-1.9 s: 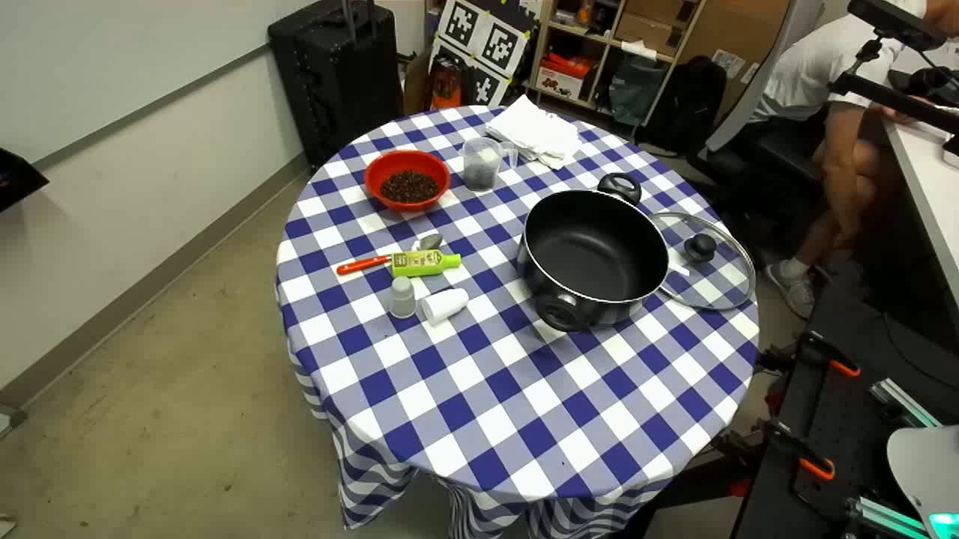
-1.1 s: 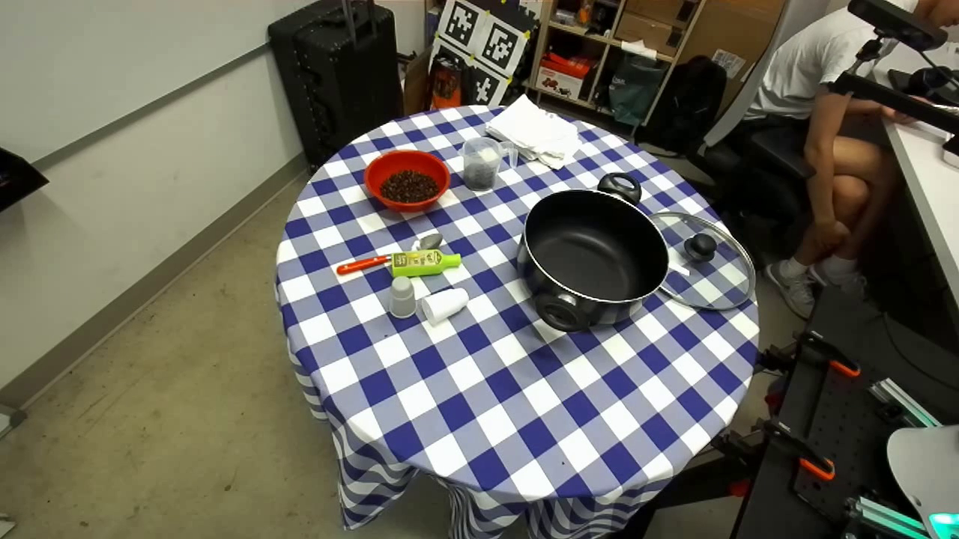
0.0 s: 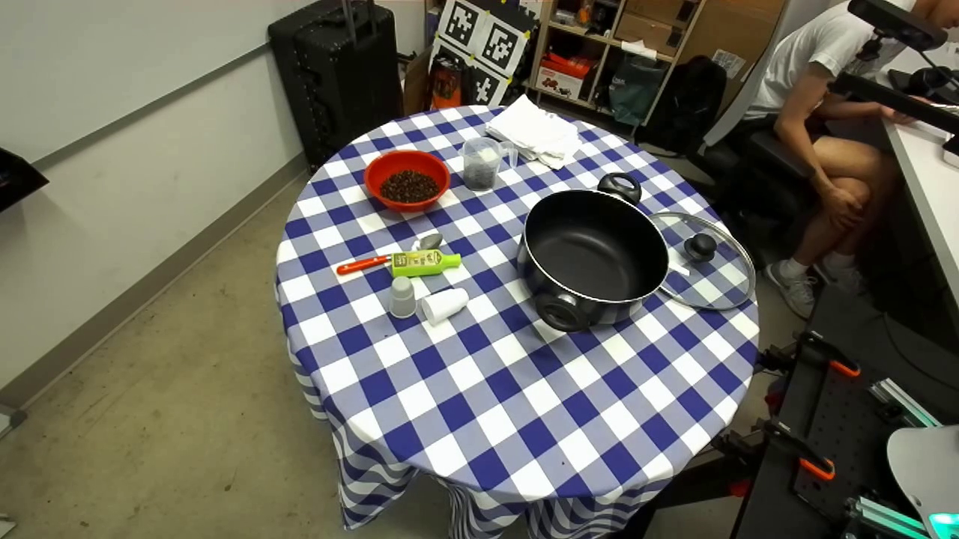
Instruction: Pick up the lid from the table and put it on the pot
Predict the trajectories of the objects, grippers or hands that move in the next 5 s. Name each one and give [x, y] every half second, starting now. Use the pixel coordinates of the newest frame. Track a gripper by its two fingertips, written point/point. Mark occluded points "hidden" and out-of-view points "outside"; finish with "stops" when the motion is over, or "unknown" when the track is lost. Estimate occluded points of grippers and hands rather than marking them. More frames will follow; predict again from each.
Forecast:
gripper: outside outside [882, 186]/[837, 199] [787, 217]/[748, 225] [734, 247]/[700, 254] [728, 255]/[694, 260] [723, 245]/[690, 249] [712, 239]/[684, 243] [701, 241]/[685, 243] stops

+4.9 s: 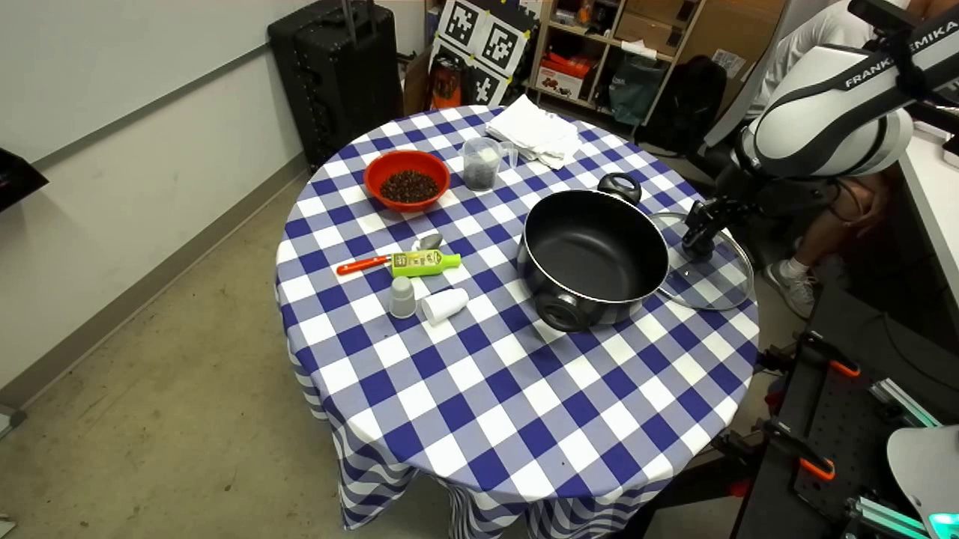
glass lid with black knob: [697, 260] [704, 258] [725, 233] [752, 190] [730, 134] [674, 142] [616, 174] [608, 188] [602, 214] [601, 228] [602, 237]
gripper: [702, 241]/[685, 244] [707, 238]/[691, 242] [729, 214]/[713, 219] [764, 168]/[748, 176] [743, 99]/[728, 111] [685, 89]/[674, 104] [620, 143]/[613, 160] [612, 154]/[607, 171] [604, 182]/[599, 198] [603, 204]/[598, 219] [605, 212]/[600, 227]

